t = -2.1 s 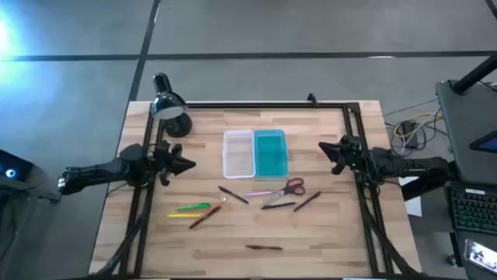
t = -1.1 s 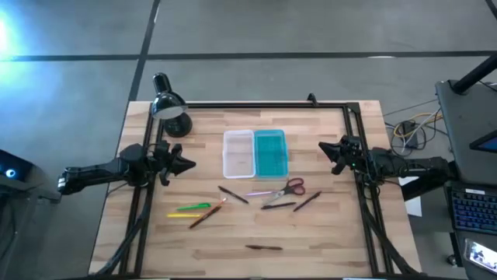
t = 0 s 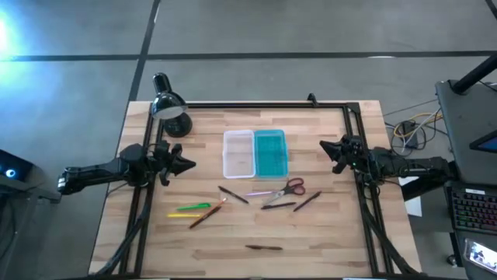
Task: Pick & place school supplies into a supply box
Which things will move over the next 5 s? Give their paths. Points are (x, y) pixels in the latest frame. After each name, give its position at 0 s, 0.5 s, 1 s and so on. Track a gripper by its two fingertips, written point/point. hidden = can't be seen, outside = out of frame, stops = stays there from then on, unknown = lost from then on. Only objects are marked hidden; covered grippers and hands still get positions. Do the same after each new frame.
red-handled scissors: (287, 190) (287, 190) (287, 190) (287, 190) (287, 190) (287, 190) (287, 190) (287, 190) (288, 189) (287, 177) (267, 157)
robot's left gripper: (195, 164)/(195, 164) (195, 164)/(195, 164) (196, 164)/(196, 164) (195, 152)/(195, 152) (192, 143)/(192, 143) stops
robot's right gripper: (320, 142)/(320, 141) (315, 148)/(315, 148) (303, 144)/(304, 144) (302, 152)/(302, 152) (307, 169)/(309, 166) (304, 186)/(303, 177) (298, 190)/(296, 182) (298, 189)/(296, 182) (298, 188)/(298, 186) (309, 183)/(309, 181) (271, 157)/(272, 156)

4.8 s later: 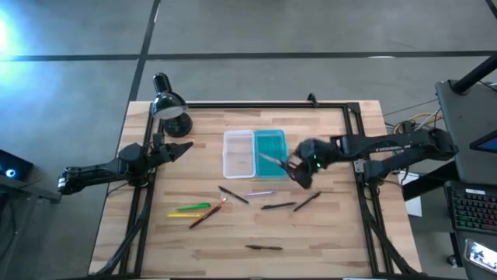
red-handled scissors: (284, 165) (241, 145) (235, 148) (239, 158) stops
black pen: (308, 201) (308, 201) (308, 201) (308, 201) (308, 201) (308, 201) (308, 201) (308, 202) (307, 200) (299, 186) (276, 156)
robot's left gripper: (193, 144)/(193, 144) (192, 142)/(192, 142) (192, 142)/(192, 142) (192, 142)/(192, 142) (189, 137)/(189, 137) (197, 148)/(197, 148) (199, 149)/(199, 149) (200, 149)/(200, 149) (199, 146)/(199, 146) (199, 146)/(199, 146) (201, 150)/(201, 150)
robot's right gripper: (292, 171)/(293, 169) (247, 155)/(248, 155) (239, 159)/(241, 160) (243, 167)/(248, 167) (243, 161)/(248, 156) (292, 177)/(291, 168) (312, 203)/(309, 194) (313, 204)/(310, 197) (312, 202)/(312, 200) (309, 189)/(309, 189) (271, 153)/(271, 153)

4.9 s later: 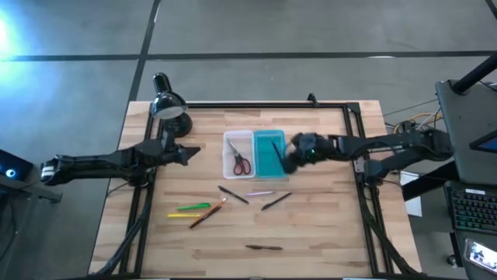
black pen: (279, 156) (263, 155) (247, 154) (231, 153) (228, 156) stops
green pen: (194, 207) (194, 207) (194, 207) (194, 207) (194, 207) (195, 207) (212, 177) (228, 146) (233, 157) (230, 160) (230, 160)
robot's left gripper: (201, 150)/(201, 150) (202, 162)/(202, 162) (193, 172)/(194, 174) (195, 197)/(195, 201) (200, 207)/(200, 211) (197, 206)/(197, 209) (205, 191)/(205, 192) (229, 144)/(230, 144) (232, 153)/(236, 153) (207, 183)/(208, 188) (196, 206)/(196, 212)
robot's right gripper: (279, 160)/(280, 160) (244, 153)/(245, 153) (235, 152)/(240, 147) (258, 150)/(263, 140) (270, 152)/(275, 141) (272, 149)/(276, 140) (282, 128)/(288, 123) stops

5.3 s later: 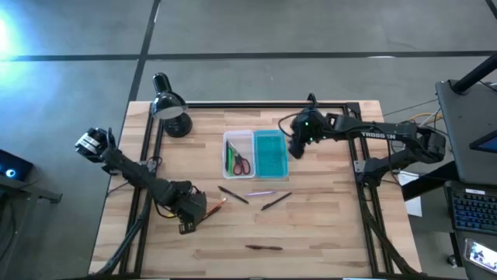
black pen: (276, 201) (276, 201) (276, 201) (276, 201) (277, 202) (280, 187) (239, 153) (236, 162) stops
robot's right gripper: (289, 144)/(292, 138) (301, 168)/(300, 161) (300, 199)/(296, 193) (286, 202)/(283, 196) (285, 202)/(284, 199) (284, 186)/(284, 186) (243, 159)/(244, 159) (236, 158)/(241, 155) (254, 147)/(257, 139) (257, 151)/(261, 143) (257, 151)/(261, 142)

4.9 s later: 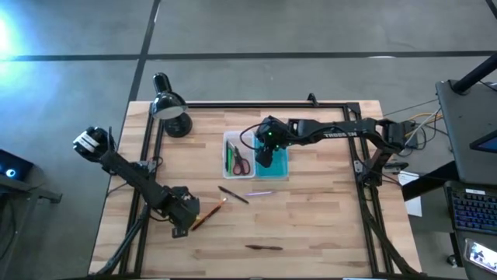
yellow pen: (185, 215) (184, 216) (198, 197) (216, 173) (233, 149) (233, 147) stops
light purple pen: (260, 194) (260, 194) (260, 194) (260, 194) (260, 194) (260, 194) (260, 194) (260, 194) (263, 188) (255, 168) (246, 159)
robot's left gripper: (190, 216)/(190, 222) (191, 215)/(191, 216) (214, 173)/(214, 173) (237, 148)/(237, 148) (237, 149)/(240, 149) (217, 167)/(218, 170) (211, 175)/(213, 178) (211, 174)/(212, 178) (213, 172)/(214, 176) stops
robot's right gripper: (257, 151)/(261, 143) (263, 133)/(269, 124) (273, 119)/(281, 113) (279, 123)/(287, 117) (285, 139)/(290, 131) (290, 190)/(286, 181) (272, 196)/(271, 187) (271, 200)/(270, 193) (275, 195)/(275, 194) (258, 168)/(259, 168) (242, 164)/(246, 164)

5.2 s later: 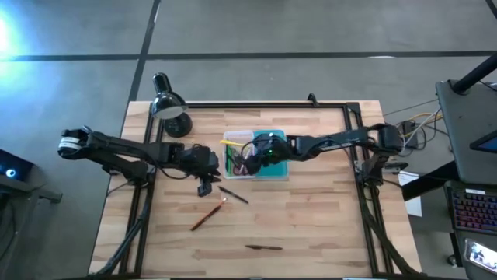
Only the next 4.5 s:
black pen: (233, 194) (233, 194) (233, 194) (234, 191) (235, 168) (235, 157) (235, 160) stops
robot's left gripper: (221, 175)/(222, 180) (237, 191)/(236, 195) (239, 193)/(237, 197) (237, 193)/(236, 193) (247, 166)/(248, 167) (239, 147)/(241, 147) (243, 151)/(247, 153) (224, 185)/(227, 189) (211, 197)/(215, 200) (208, 198)/(212, 201)
robot's right gripper: (244, 164)/(249, 161) (278, 168)/(281, 160) (289, 167)/(292, 160) (289, 163)/(293, 156) (297, 155)/(302, 148) (296, 154)/(300, 147) (297, 156)/(301, 149) (298, 159)/(302, 152) (297, 160)/(301, 153) (295, 169)/(298, 161)

